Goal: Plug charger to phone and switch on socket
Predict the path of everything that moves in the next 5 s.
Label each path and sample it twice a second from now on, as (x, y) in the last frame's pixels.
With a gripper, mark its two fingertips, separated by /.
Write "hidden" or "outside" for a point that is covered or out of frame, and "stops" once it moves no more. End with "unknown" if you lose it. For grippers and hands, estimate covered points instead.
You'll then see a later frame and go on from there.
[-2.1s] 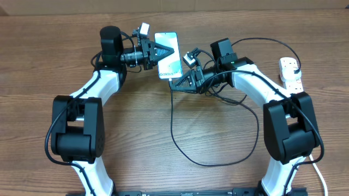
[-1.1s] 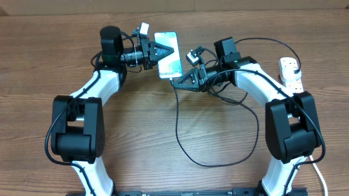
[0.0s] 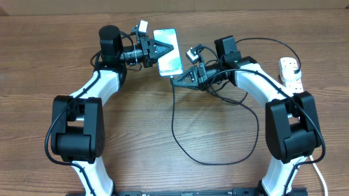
Galaxy smartphone: (168, 52) (168, 53) (143, 47) (142, 47) (140, 48) (137, 47) (136, 48) (137, 49) (156, 50) (159, 46) (165, 44)
robot's left gripper: (172, 49)/(172, 49) (172, 50)/(172, 49) (145, 42)/(145, 42) (144, 44)/(144, 44) (142, 44)/(142, 43) (139, 43)/(139, 43) (139, 43)/(139, 43) (139, 44)/(139, 44) (162, 47)/(163, 47) (160, 41)/(160, 41) (167, 40)/(167, 39)
robot's right gripper: (175, 83)/(175, 83) (175, 83)/(175, 83) (168, 95)/(178, 96) (165, 98)/(177, 94) (169, 98)/(178, 95) (169, 99)/(175, 97) (170, 98)/(170, 98) (179, 88)/(179, 88) (176, 85)/(176, 85) (174, 85)/(174, 85) (173, 81)/(173, 81)

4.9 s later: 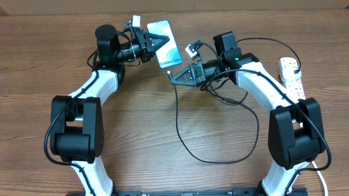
robot's right gripper: (173, 81)/(173, 81) (174, 79)/(174, 79) (177, 76)/(177, 76) (177, 76)/(177, 76) (177, 76)/(177, 76) (177, 76)/(177, 76) (177, 76)/(177, 76) (177, 74)/(177, 74) (177, 73)/(177, 73) stops

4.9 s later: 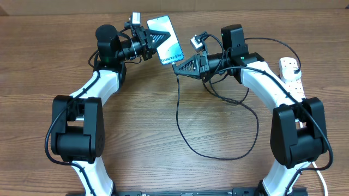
robot's left gripper: (169, 37)/(169, 36) (169, 36)/(169, 36) (171, 36)/(171, 36) (162, 34)/(162, 33) (162, 32)/(162, 32) (164, 33)/(164, 32) stops

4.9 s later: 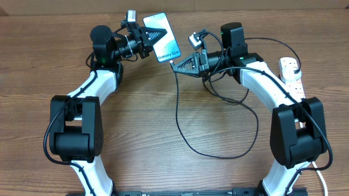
Galaxy smartphone: (162, 37) (162, 37) (163, 38) (163, 39) (164, 39) (164, 39) (164, 39) (164, 41) (164, 44) (163, 51) (165, 62)
robot's left gripper: (166, 33)/(166, 33) (166, 34)/(166, 34) (167, 35)/(167, 34) (167, 35)/(167, 35) (167, 34)/(167, 34) (169, 37)/(169, 37) (169, 37)/(169, 37) (168, 37)/(168, 37) (178, 49)/(178, 49) (166, 46)/(166, 46) (169, 60)/(169, 59)
robot's right gripper: (174, 70)/(174, 70) (174, 69)/(175, 69) (175, 69)/(175, 69) (174, 68)/(174, 69) (174, 66)/(174, 66) (173, 68)/(173, 68) (172, 68)/(172, 68) (172, 67)/(172, 67) (172, 58)/(175, 61) (198, 48)/(204, 52) (201, 64)/(215, 68)

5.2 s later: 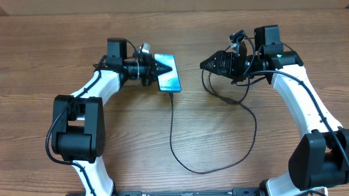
Galaxy smartphone: (167, 73) (166, 79) (166, 79) (170, 85) (166, 87) stops
robot's left gripper: (170, 70)/(170, 70) (166, 75)/(166, 75) (167, 77)/(169, 76) (168, 81)/(176, 77) (158, 85)/(171, 75) (142, 89)/(160, 77) (131, 85)/(152, 76) (132, 69)/(156, 64) stops
robot's right gripper: (202, 67)/(218, 71) (203, 68)/(220, 72) (203, 68)/(220, 72) (204, 69)/(221, 74) (206, 72)/(225, 77) (211, 72)/(232, 76) (271, 64)/(292, 79) (314, 62)/(333, 83) (305, 70)/(322, 90) (315, 81)/(315, 81) (303, 82)/(303, 82)

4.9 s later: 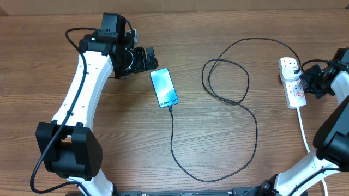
robot's left gripper: (133, 70)/(157, 63) (133, 69)/(157, 63) (133, 68)/(157, 62) (133, 68)/(157, 62) (133, 67)/(157, 61) (133, 67)/(157, 61) (134, 71)/(158, 66) (133, 85)/(154, 82) (142, 93)/(164, 95) (136, 120)/(159, 128) (134, 120)/(160, 129)
robot's right gripper: (304, 82)/(304, 82) (301, 81)/(301, 81) (302, 80)/(302, 80) (301, 81)/(301, 81) (299, 82)/(299, 82) (300, 82)/(300, 82) (286, 73)/(286, 73) (209, 88)/(223, 89) (204, 102)/(226, 101) (209, 122)/(231, 119) (207, 122)/(231, 118)

